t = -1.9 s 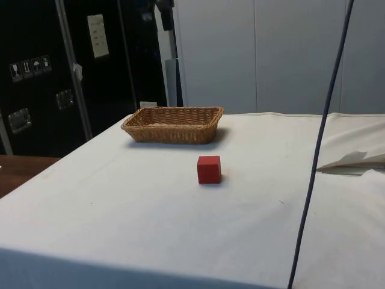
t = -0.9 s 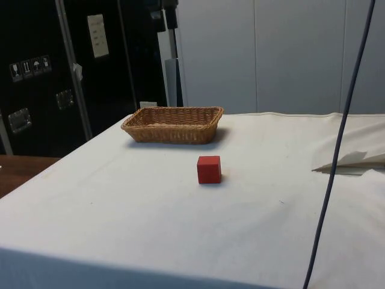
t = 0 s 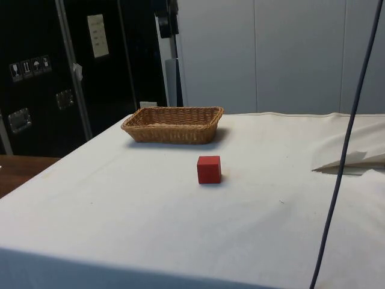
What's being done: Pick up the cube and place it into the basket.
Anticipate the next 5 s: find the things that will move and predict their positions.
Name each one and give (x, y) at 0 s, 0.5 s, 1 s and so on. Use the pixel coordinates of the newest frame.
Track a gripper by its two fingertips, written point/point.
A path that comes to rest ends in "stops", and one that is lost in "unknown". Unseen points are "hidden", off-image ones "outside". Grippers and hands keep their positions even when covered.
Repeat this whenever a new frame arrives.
black robot gripper: (166, 36)/(174, 33) (176, 42)/(183, 39) (184, 53)/(190, 45) (189, 60)/(195, 51) (192, 70)/(197, 61) (194, 79)/(200, 69) (198, 91)/(203, 80) (201, 106)/(206, 94) (204, 122)/(208, 108) (205, 132)/(209, 117) (206, 141)/(210, 126)

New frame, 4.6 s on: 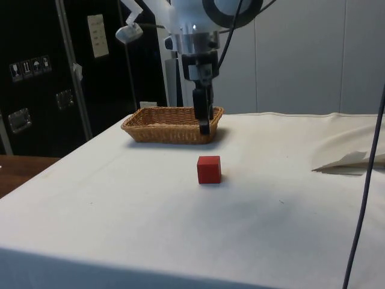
red cube: (209, 170) (209, 170) (209, 170) (209, 170) (209, 170) (209, 170) (209, 170) (209, 170) (209, 170) (209, 170) (205, 161)
black robot gripper: (205, 133)/(209, 119) (206, 143)/(210, 128) (206, 151)/(211, 137) (207, 161)/(212, 145) (206, 169)/(212, 152) (205, 176)/(211, 158) (205, 183)/(210, 165) (205, 183)/(210, 167) (206, 183)/(210, 169) (206, 183)/(209, 171) (203, 173)/(206, 162)

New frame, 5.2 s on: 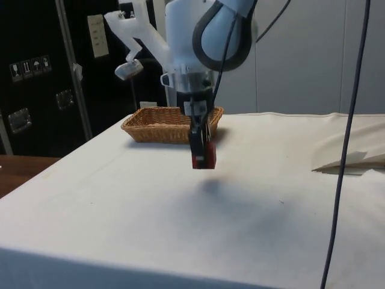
red cube: (203, 155) (200, 141) (199, 129) (195, 116) (190, 101) (181, 92) (173, 82) (168, 81) (163, 79) (159, 78) (158, 83)
black robot gripper: (202, 167)/(205, 156) (199, 152)/(202, 141) (196, 140)/(200, 131) (193, 126)/(197, 117) (187, 111)/(192, 102) (178, 102)/(184, 94) (169, 92)/(177, 85) (164, 90)/(172, 83) (159, 89)/(167, 81) (155, 87)/(164, 81) (155, 92)/(163, 85)

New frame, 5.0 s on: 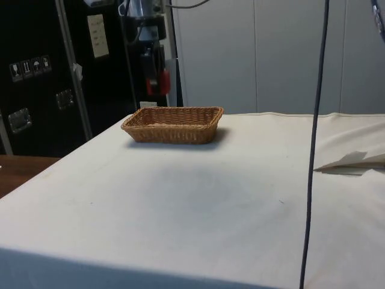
red cube: (158, 83) (160, 85) (164, 85) (169, 87) (173, 91) (175, 98) (177, 104) (179, 110) (180, 114) (181, 118) (182, 122)
black robot gripper: (155, 92)/(162, 85) (158, 94)/(164, 87) (162, 94)/(167, 88) (167, 94)/(172, 89) (171, 99)/(176, 94) (173, 106)/(178, 100) (175, 112)/(180, 106) (176, 118)/(181, 112) (177, 122)/(182, 115) (178, 126)/(184, 119) (177, 129)/(185, 118)

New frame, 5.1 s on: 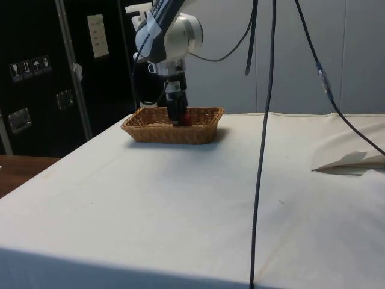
black robot gripper: (176, 129)/(185, 118) (176, 121)/(183, 110) (174, 108)/(182, 99) (172, 92)/(180, 84) (170, 82)/(177, 75) (167, 78)/(172, 71) (165, 79)/(167, 72) (165, 82)/(167, 75) (166, 85)/(170, 78) (165, 88)/(173, 81) (162, 90)/(173, 82)

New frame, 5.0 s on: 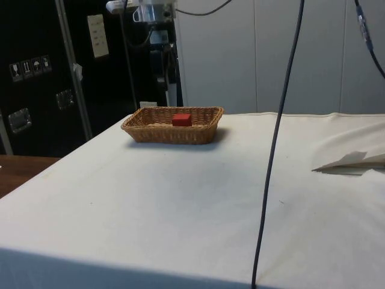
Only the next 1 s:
black robot gripper: (162, 90)/(173, 82) (156, 83)/(167, 76) (152, 83)/(165, 75)

